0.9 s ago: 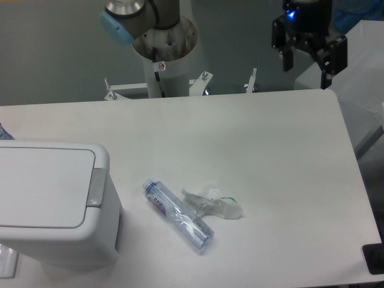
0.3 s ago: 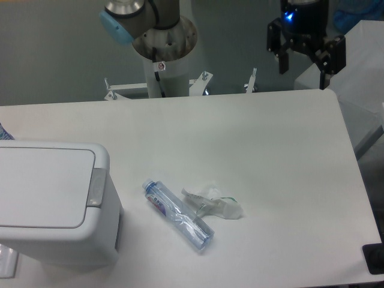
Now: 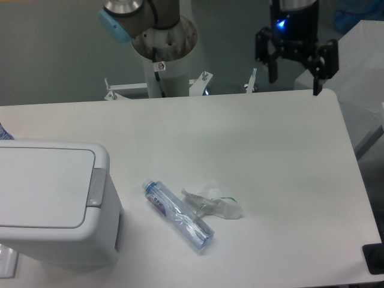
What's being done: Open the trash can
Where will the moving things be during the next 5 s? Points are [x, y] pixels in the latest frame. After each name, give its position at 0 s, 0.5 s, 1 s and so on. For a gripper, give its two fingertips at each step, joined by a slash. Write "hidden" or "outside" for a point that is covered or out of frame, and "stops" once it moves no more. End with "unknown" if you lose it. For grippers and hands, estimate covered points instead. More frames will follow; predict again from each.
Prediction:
gripper: [318, 91]/[277, 80] [292, 110]/[247, 103] [248, 140]/[201, 139] [200, 165]/[152, 169] [162, 183]/[112, 188] [143, 186]/[95, 189] [143, 186]/[95, 189] [144, 187]/[96, 190] [145, 188]/[97, 191] [146, 190]/[98, 193] [146, 190]/[99, 193]

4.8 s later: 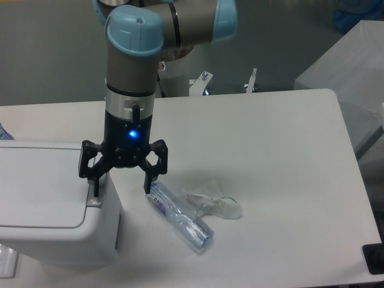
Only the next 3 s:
gripper: [146, 190]/[99, 193] [146, 191]/[99, 194] [147, 193]/[100, 196] [147, 194]/[101, 197] [148, 194]/[102, 198] [171, 191]/[122, 195] [226, 174]/[179, 181]

